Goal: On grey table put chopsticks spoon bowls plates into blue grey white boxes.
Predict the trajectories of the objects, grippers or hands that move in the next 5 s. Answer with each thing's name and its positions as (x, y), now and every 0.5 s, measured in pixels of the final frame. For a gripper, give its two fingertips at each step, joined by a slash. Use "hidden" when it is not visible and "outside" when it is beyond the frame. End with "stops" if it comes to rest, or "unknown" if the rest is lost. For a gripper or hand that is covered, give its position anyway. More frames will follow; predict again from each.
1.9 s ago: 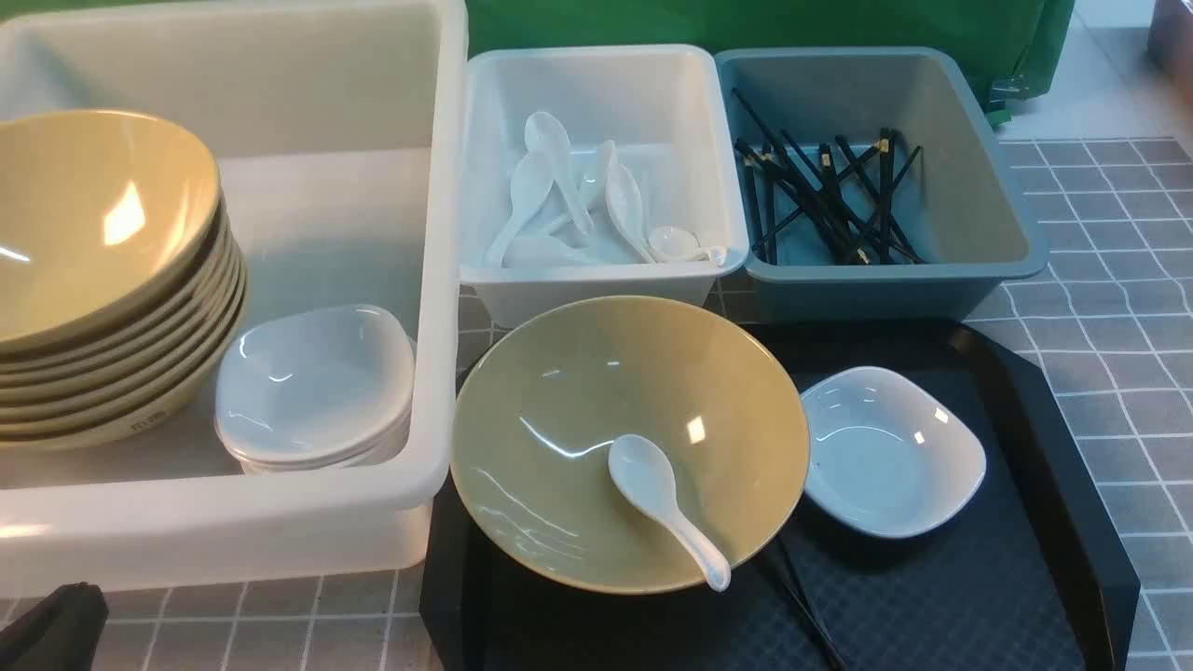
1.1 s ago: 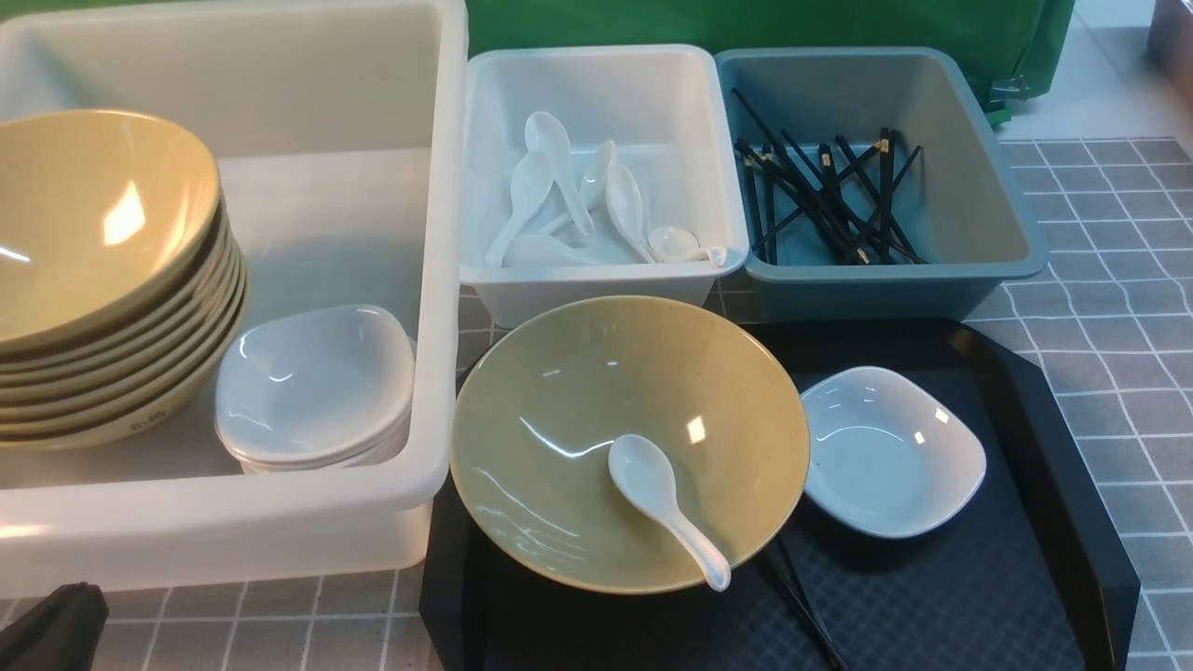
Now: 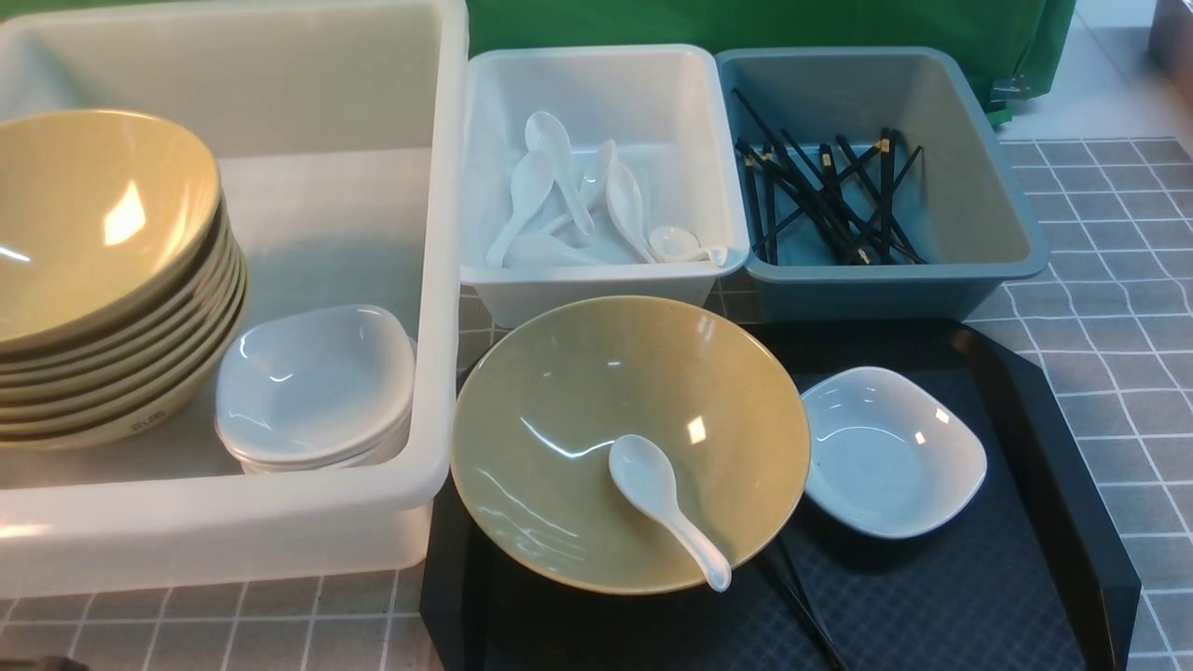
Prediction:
white soup spoon: (665, 507) (665, 507) (665, 507) (665, 507) (665, 507) (665, 507) (656, 512) (642, 487) (649, 255) (585, 219) hidden
robot's left gripper: outside outside outside (208, 362)/(208, 362) (566, 424)/(566, 424) (664, 467)/(672, 473) (615, 437)/(668, 480) (648, 460)/(655, 466) (699, 197)/(703, 200) (582, 19)/(624, 42) (566, 235)/(621, 268)
robot's right gripper: outside outside outside (1148, 500)/(1167, 496) (1041, 507)/(1057, 499) (1040, 506)/(1057, 498) (1033, 506)/(1050, 498) (1032, 504)/(1051, 496) (1031, 498)/(1052, 488) stops

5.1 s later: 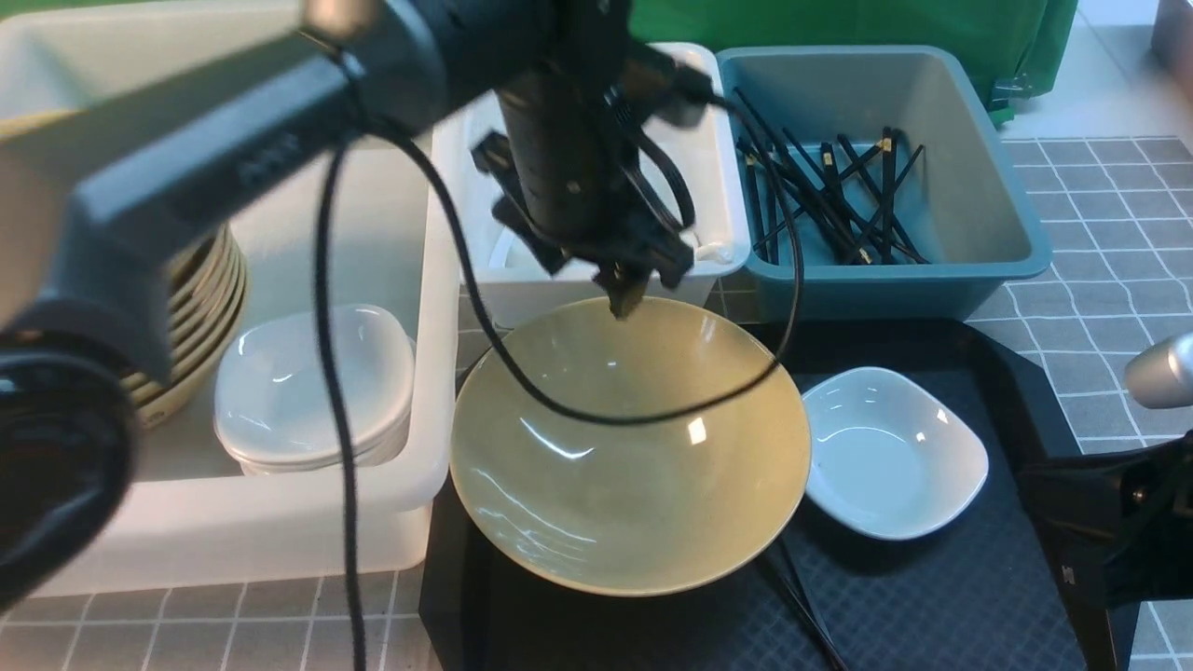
large beige bowl: (630, 444) (630, 444) (630, 444) (680, 463) (681, 385) (553, 192) (207, 153) (55, 186) (48, 205) stops
small white dish: (887, 451) (887, 451) (887, 451) (899, 446) (915, 438) stops
black chopstick: (753, 541) (753, 541) (753, 541) (776, 527) (802, 507) stops
black chopstick: (774, 527) (774, 527) (774, 527) (796, 514) (829, 493) stops
robot's left gripper: (574, 269)/(627, 303) (573, 298)/(623, 333) (548, 316)/(596, 354) (583, 367)/(613, 387) (639, 354)/(642, 355) (494, 100)/(496, 101) outside outside outside (145, 35)/(147, 35) (126, 588)/(127, 588)
robot's right gripper: (1022, 494)/(1044, 486) (1018, 499)/(1041, 490) (1017, 502)/(1041, 494) (1016, 506)/(1040, 497) (1016, 506)/(1040, 497) (1016, 506)/(1040, 497) (1013, 508)/(1037, 499) (1010, 506)/(1034, 498) (1008, 526)/(1031, 514) (985, 524)/(1042, 507) (918, 413)/(974, 387)

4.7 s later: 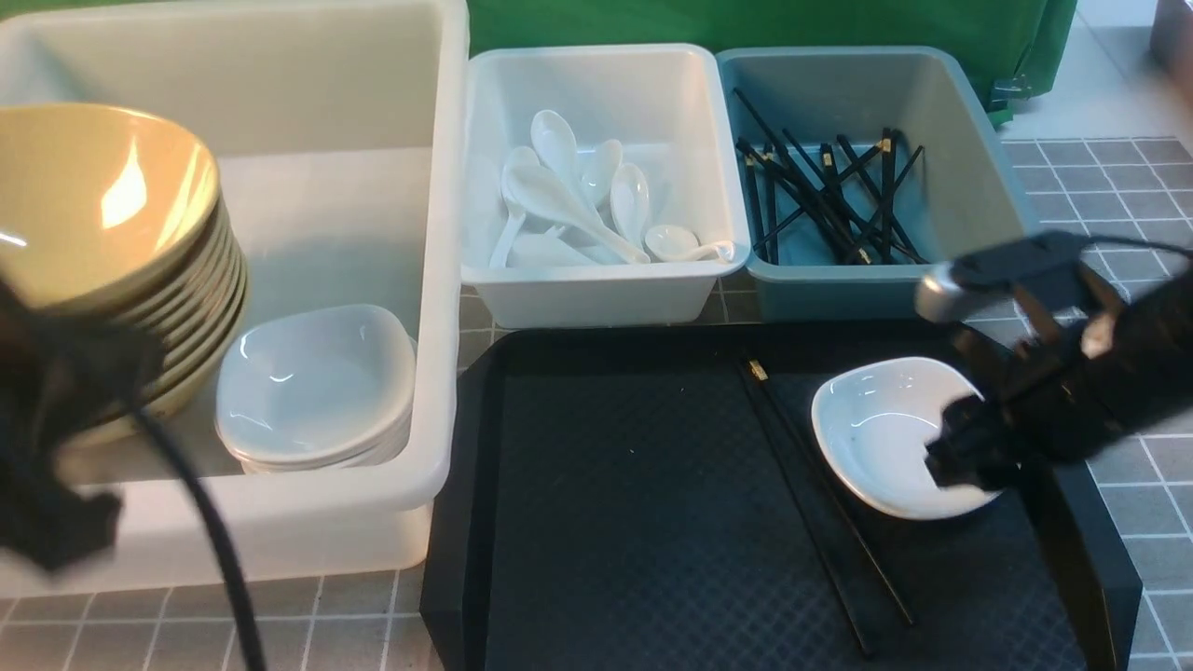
small white dish: (915, 438) (906, 443) (890, 405) (628, 293) (330, 288) (313, 375) stops
black chopstick: (802, 507) (802, 507) (802, 507) (802, 507) (802, 507) (802, 507) (802, 507) (797, 511) (788, 521) (783, 474) (780, 366)
black chopstick: (829, 488) (829, 488) (820, 490) (809, 492) (809, 492) (809, 492) (809, 492) (804, 495) (794, 501) stops
robot's left gripper: (154, 325)/(154, 325) (129, 575)/(129, 575) (79, 536)/(79, 536) (21, 517)/(21, 517) (20, 514)/(21, 514) (21, 514)/(21, 514) (31, 511)/(32, 511) (33, 496)/(34, 496) stops
robot's right gripper: (939, 481)/(1002, 461) (921, 428)/(978, 402) (936, 432)/(955, 424) (790, 140)/(800, 138) (372, 268)/(390, 264) (549, 237)/(614, 196) (815, 505)/(879, 474) (787, 511)/(805, 499) (805, 420)/(809, 417) (761, 497)/(784, 480) (760, 509)/(765, 504)

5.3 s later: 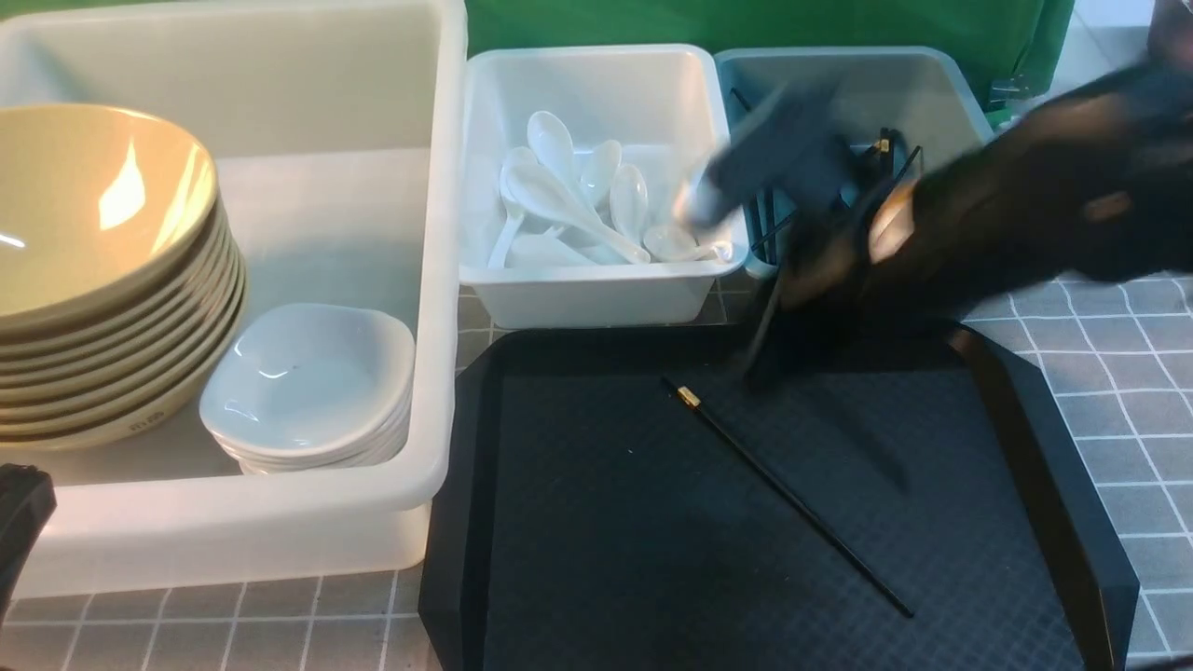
black chopstick: (777, 295) (836, 229) (880, 209) stops
black chopstick: (788, 498) (788, 498) (789, 497) (792, 494) (792, 494) (792, 498) (791, 504) (802, 360) (831, 120) (873, 136) (884, 164)
robot's right gripper: (748, 332)/(754, 327) (829, 76)/(867, 64) (786, 514)/(822, 482) (778, 530)/(781, 527) (760, 460)/(787, 440) (786, 472)/(789, 469) (787, 424)/(799, 413) (757, 498)/(763, 492) (785, 10)/(794, 4) outside outside

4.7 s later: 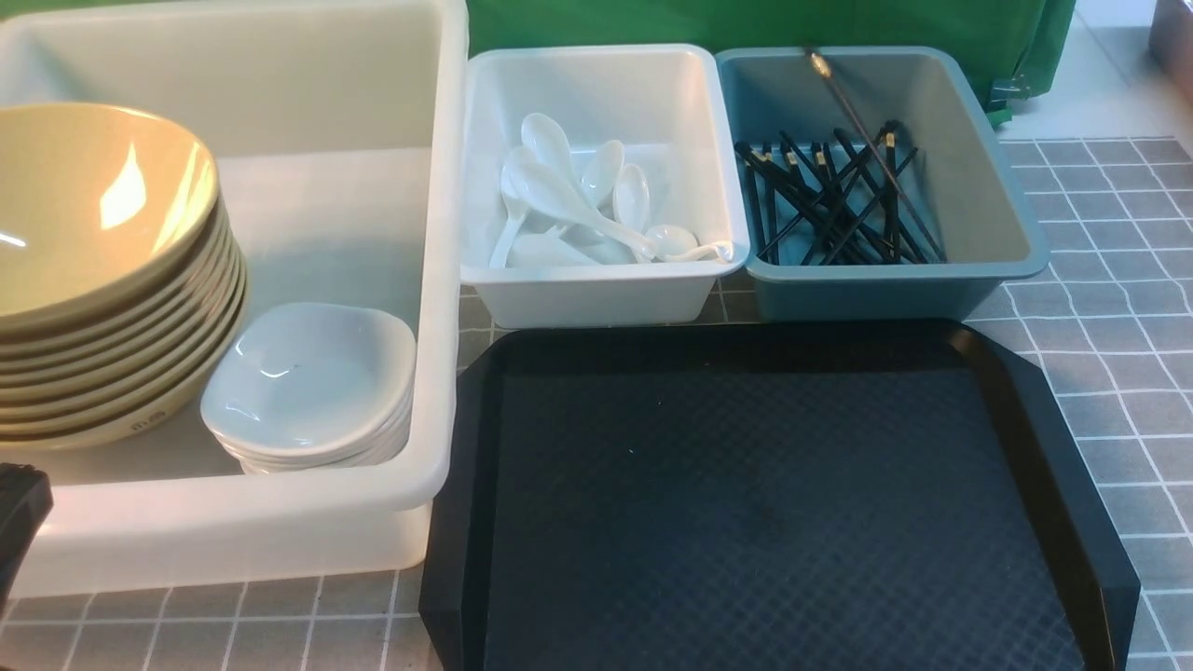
black chopstick: (876, 155) (891, 171) (902, 185) stops
robot's left gripper: (32, 487)/(33, 487) (32, 487)/(33, 487) (33, 487)/(33, 487) (33, 488)/(34, 488) (33, 488)/(34, 489) (34, 489)/(35, 489) outside (82, 604)/(82, 604) stops
robot's right gripper: outside outside (1149, 638)/(1156, 634) outside stops

